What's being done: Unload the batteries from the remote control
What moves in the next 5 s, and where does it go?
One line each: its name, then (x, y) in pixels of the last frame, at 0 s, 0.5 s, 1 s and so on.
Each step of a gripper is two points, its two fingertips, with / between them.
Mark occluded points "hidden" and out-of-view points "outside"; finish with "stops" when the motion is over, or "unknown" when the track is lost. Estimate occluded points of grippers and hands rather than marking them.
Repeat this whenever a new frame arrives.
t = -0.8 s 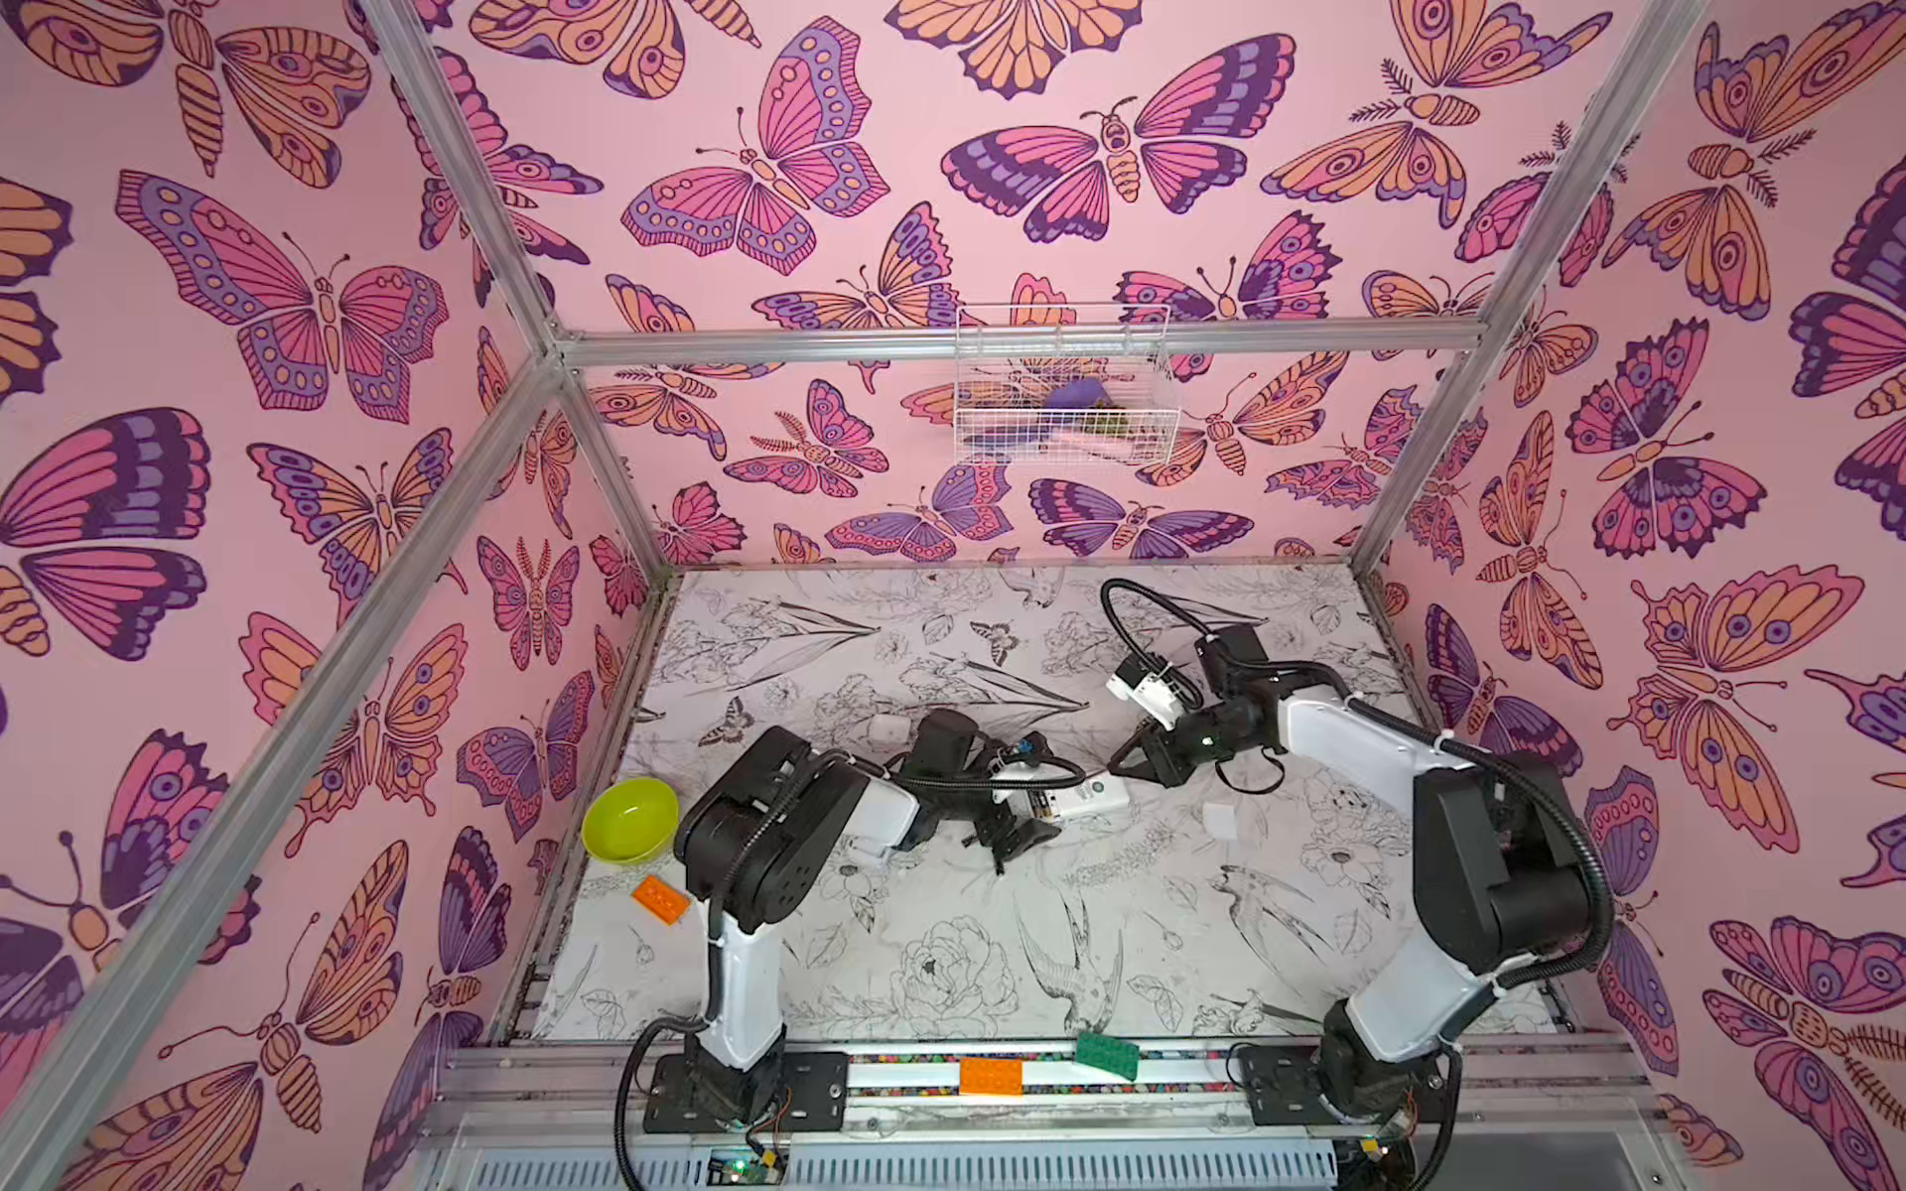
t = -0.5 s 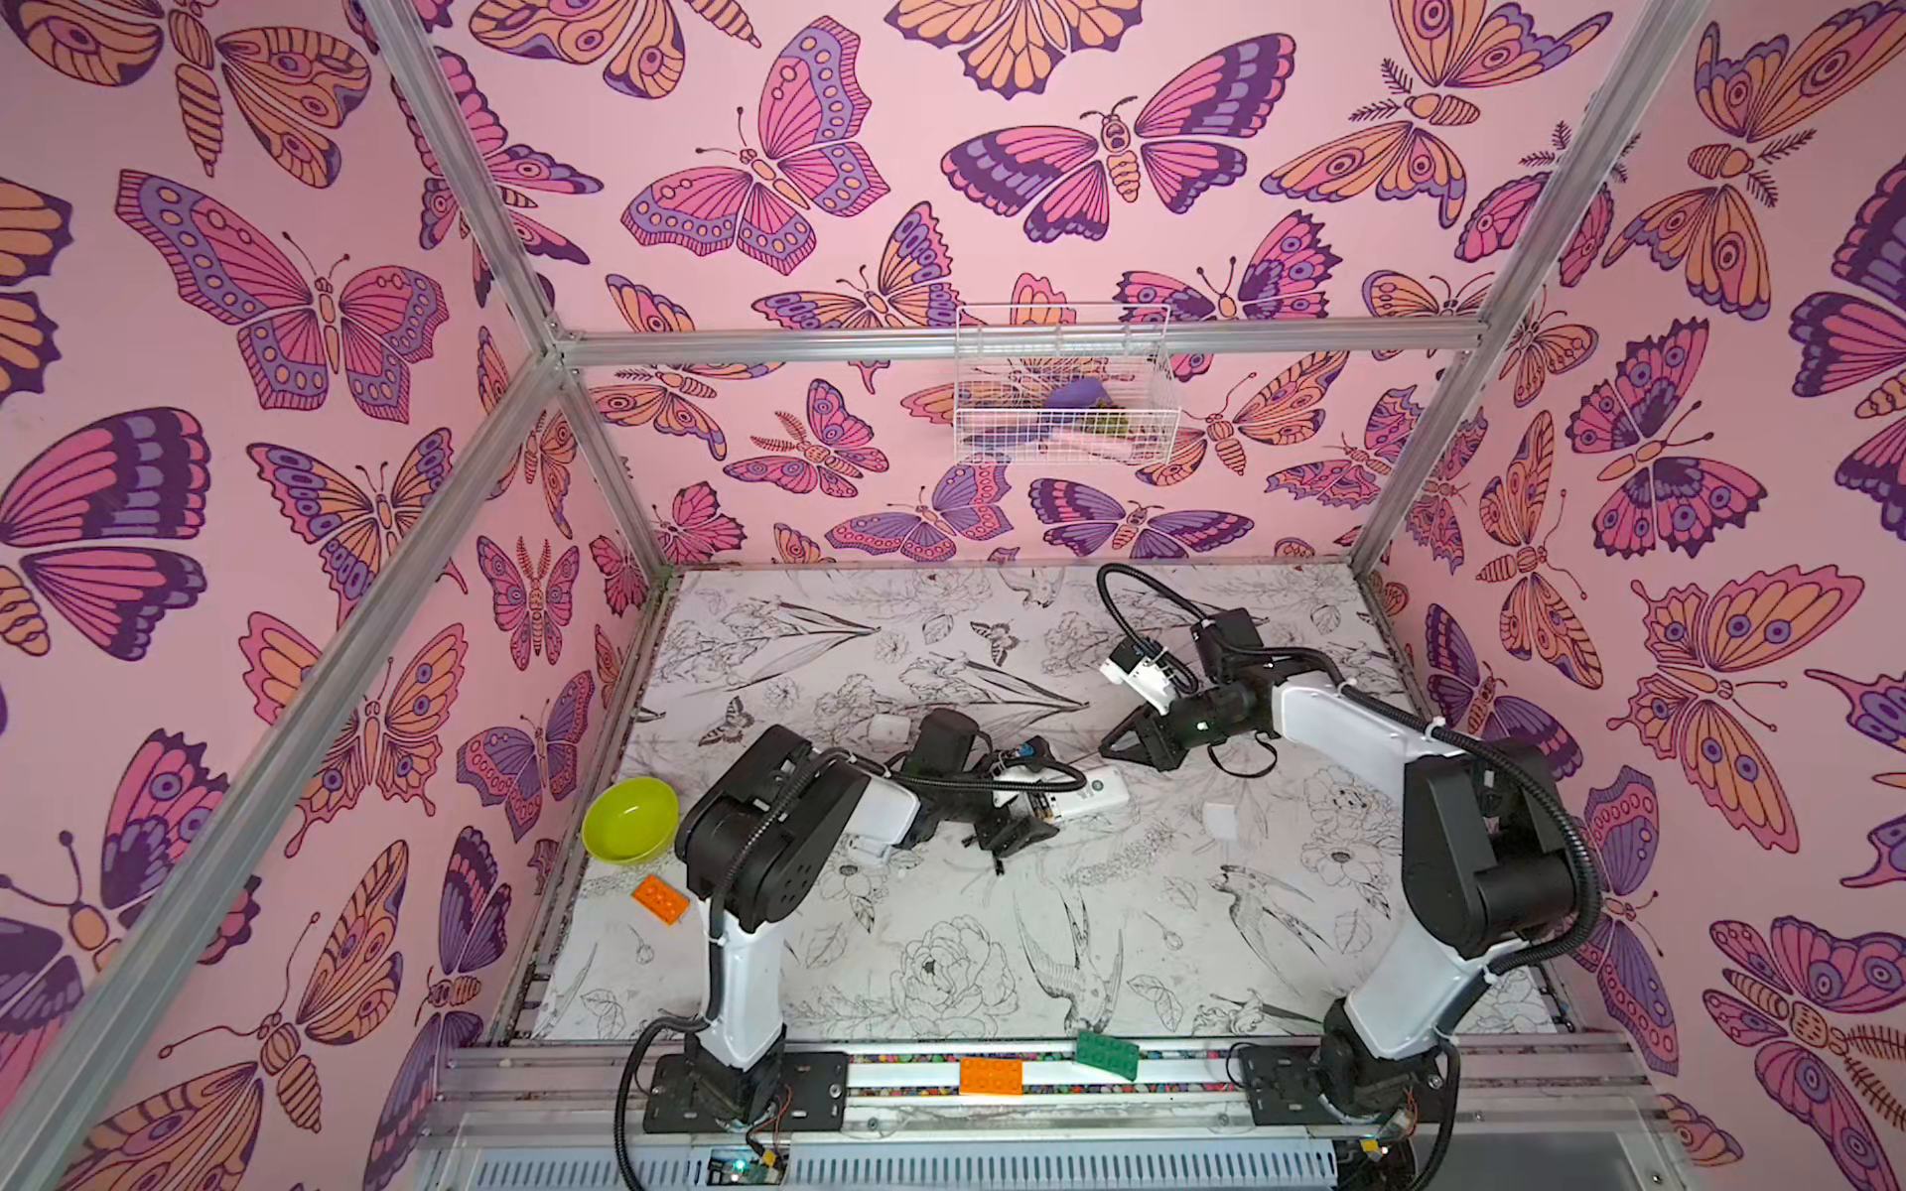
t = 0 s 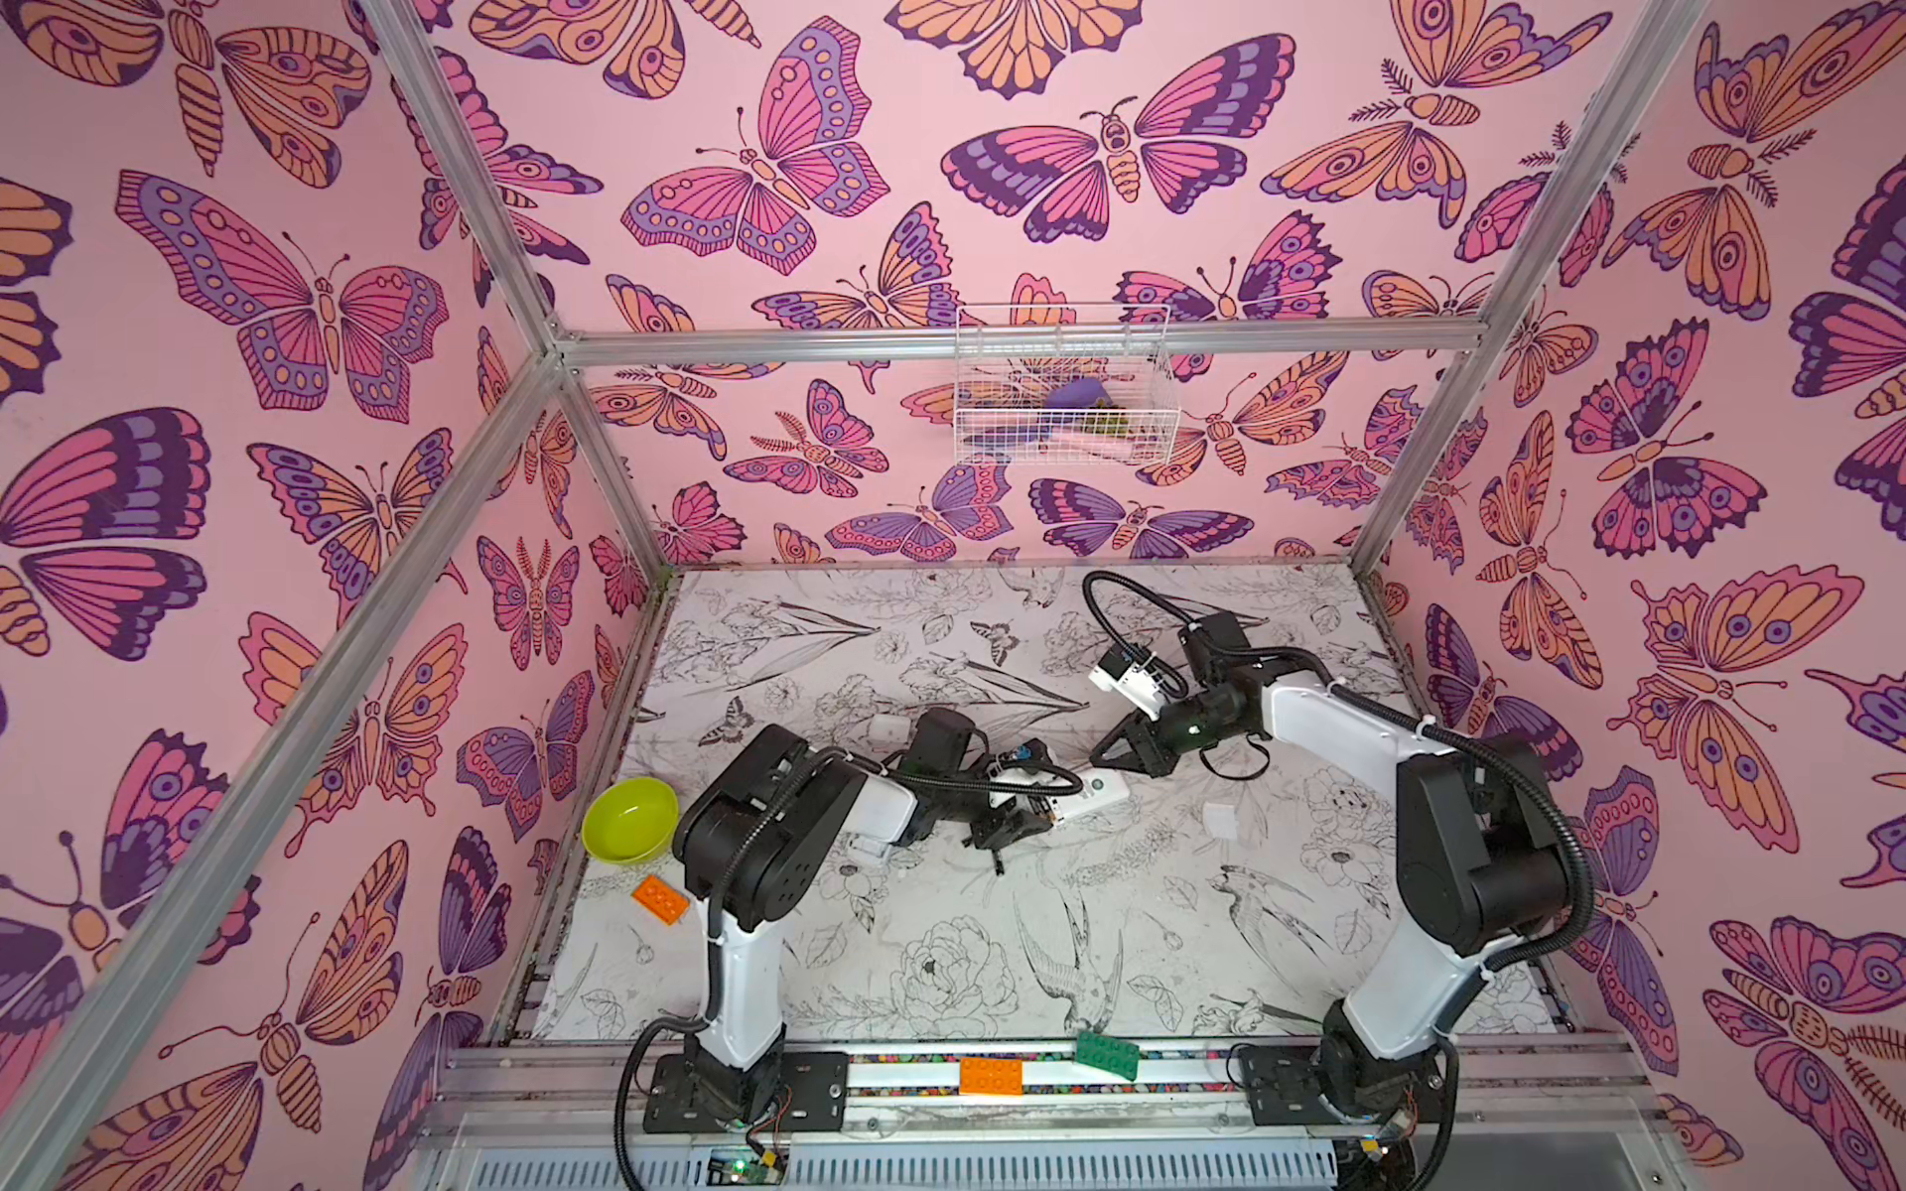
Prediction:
clear-handled screwdriver: (1093, 762) (1084, 759) (1078, 767) (1072, 774) (1072, 777) (1066, 777) (1090, 756) (1141, 729) (1150, 727) (1150, 724) (1133, 745)
robot's left gripper: (1039, 792)/(1050, 827) (1038, 791)/(1049, 825) (1038, 791)/(1049, 825) (1038, 791)/(1049, 826) (1038, 792)/(1049, 826) (1036, 791)/(1048, 832) (1031, 783)/(1049, 839) (1035, 721)/(1063, 778) (915, 683)/(968, 723) (822, 687)/(885, 709) (791, 683)/(857, 700)
robot's right gripper: (1092, 761)/(1095, 756) (1081, 758)/(1089, 758) (1066, 777)/(1076, 777) (1064, 780)/(1074, 780) (1065, 781)/(1075, 782) (1061, 780)/(1069, 782) (1084, 758)/(1093, 760) (1143, 727)/(1153, 729) (1154, 722)/(1163, 725) stops

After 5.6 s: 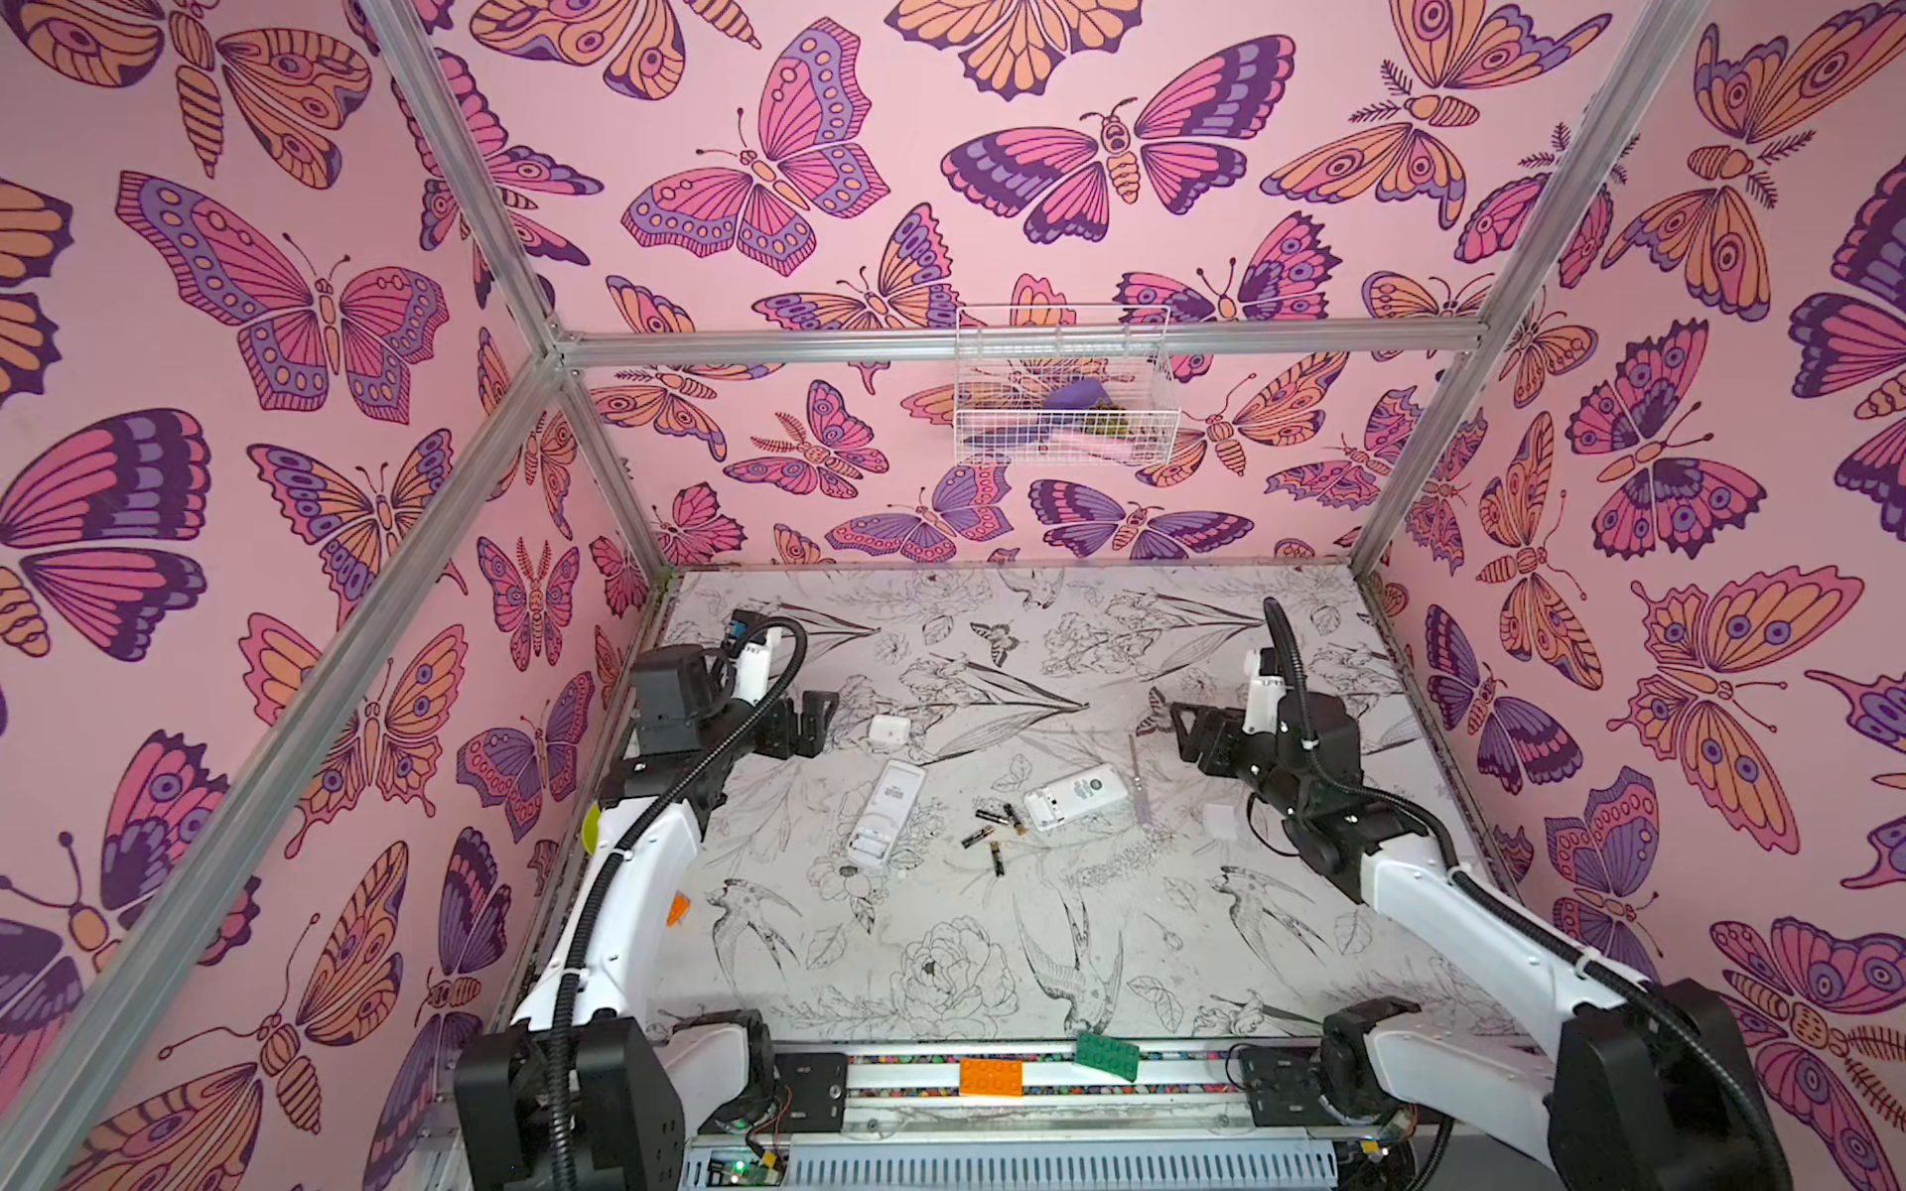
robot's left gripper: (764, 683)/(834, 697) (738, 696)/(813, 704) (733, 705)/(809, 707) (762, 721)/(832, 730) (789, 730)/(852, 750) (793, 717)/(855, 736) (773, 732)/(840, 741) (753, 732)/(823, 732) stops
robot's right gripper: (1174, 707)/(1224, 713) (1212, 697)/(1291, 697) (1230, 712)/(1310, 709) (1242, 715)/(1318, 717) (1238, 728)/(1310, 732) stops

